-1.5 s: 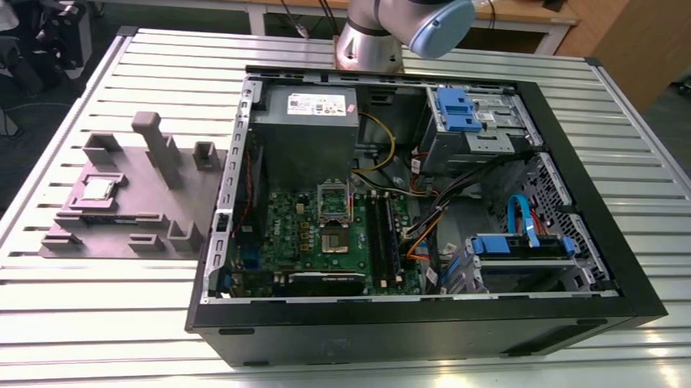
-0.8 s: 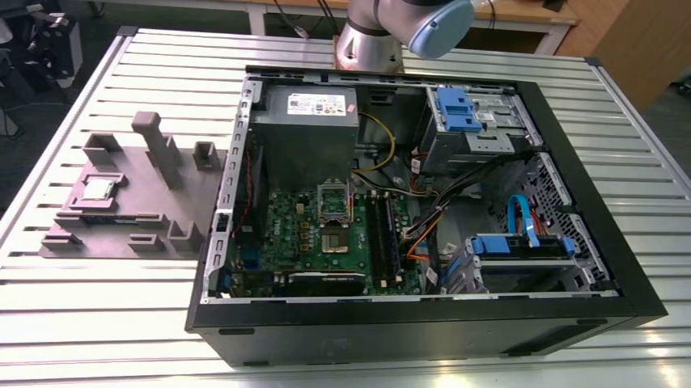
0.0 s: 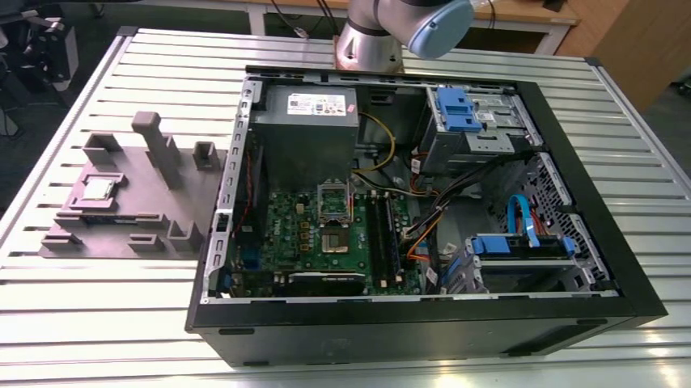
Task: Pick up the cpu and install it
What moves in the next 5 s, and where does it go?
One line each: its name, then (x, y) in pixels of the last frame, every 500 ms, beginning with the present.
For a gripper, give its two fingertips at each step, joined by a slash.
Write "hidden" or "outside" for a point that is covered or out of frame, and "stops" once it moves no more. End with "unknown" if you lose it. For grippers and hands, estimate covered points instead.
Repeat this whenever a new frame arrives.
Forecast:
gripper: (68, 108)/(30, 108) (68, 109)/(30, 109) (68, 109)/(30, 109) (72, 113)/(28, 113) (76, 120)/(26, 120) (78, 126)/(29, 126) (79, 128)/(31, 128) (80, 128)/(31, 128) (81, 130)/(32, 130) (82, 132)/(34, 132) (84, 135)/(37, 134)

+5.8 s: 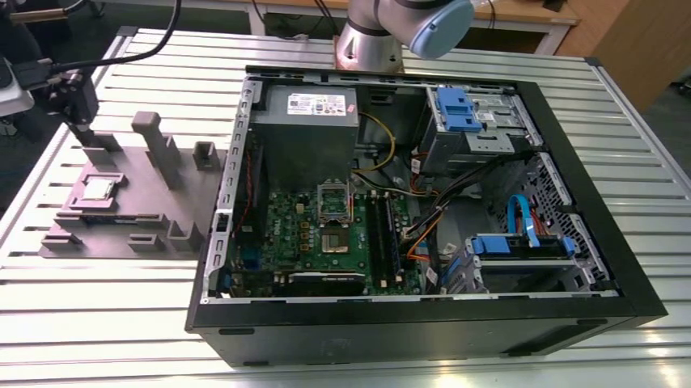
gripper: (89, 145)/(43, 144) (91, 152)/(45, 151) (92, 157)/(47, 156) (91, 160)/(47, 159) (91, 160)/(48, 159) (92, 160)/(48, 160) (92, 160)/(48, 160) (94, 159)/(50, 158) (97, 163)/(54, 163) (99, 167)/(57, 167) (100, 170)/(57, 169)

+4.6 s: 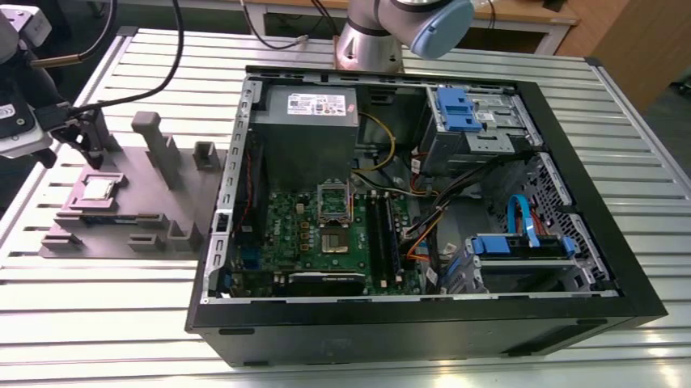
gripper: (99, 168)/(57, 168) (100, 170)/(58, 169) (100, 170)/(58, 169) (100, 170)/(58, 169) (101, 171)/(59, 170) (104, 174)/(63, 172) (107, 178)/(67, 176) stops

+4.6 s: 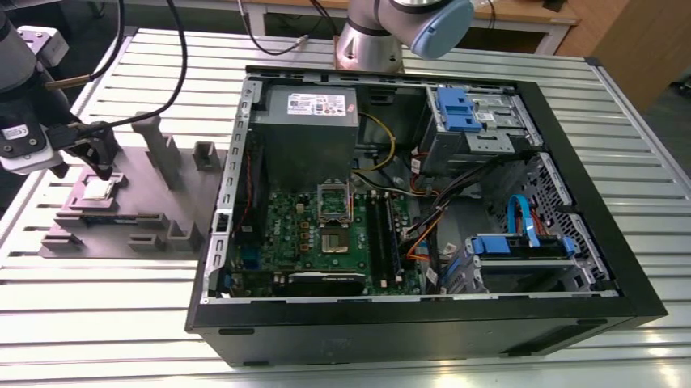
gripper: (108, 180)/(69, 178) (108, 180)/(68, 178) (109, 181)/(69, 179) (112, 184)/(72, 182) (115, 188)/(76, 186) (117, 190)/(78, 188) stops

